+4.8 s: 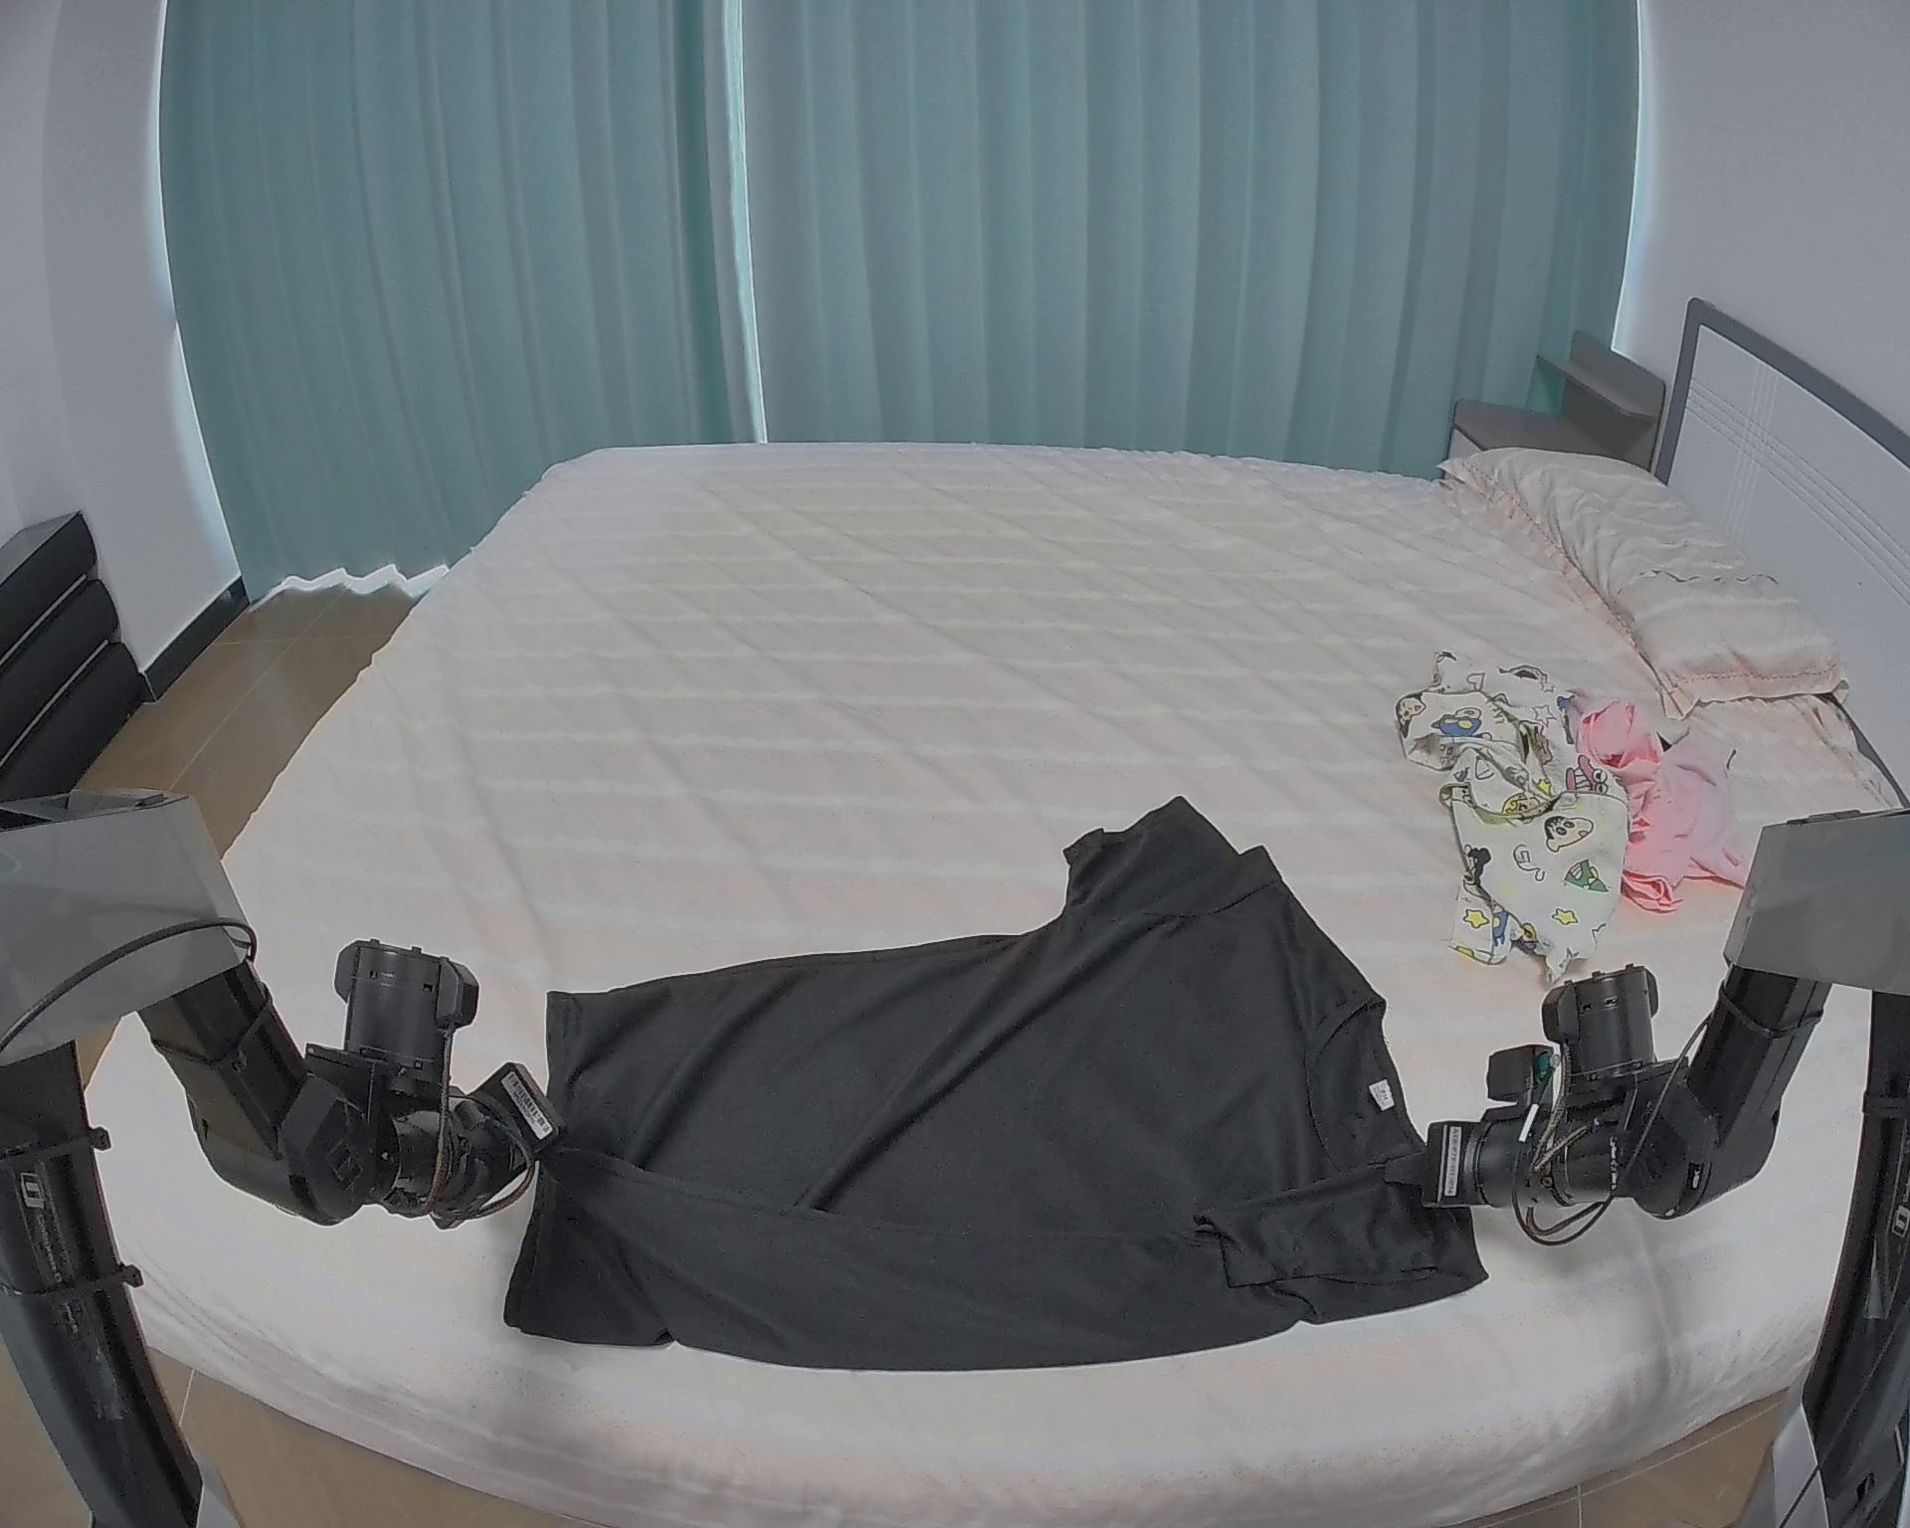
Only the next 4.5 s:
robot's left gripper: (535, 1147)/(540, 1143) (531, 1153)/(536, 1148) (528, 1150)/(533, 1146) (524, 1173)/(579, 1126) (493, 1224)/(593, 1167) (494, 1286)/(600, 1264) (548, 1312)/(563, 1311) (529, 1329)/(536, 1329) (510, 1328)/(518, 1328) (458, 1323)/(577, 1325)
robot's right gripper: (1391, 1167)/(1397, 1167) (1397, 1093)/(1401, 1094) (1392, 1079)/(1397, 1080) (1353, 1081)/(1405, 1093) (1368, 1082)/(1450, 1118) (1367, 1139)/(1450, 1179) (1366, 1149)/(1450, 1188) (1367, 1157)/(1452, 1194) (1368, 1164)/(1453, 1201) (1410, 1192)/(1497, 1227)

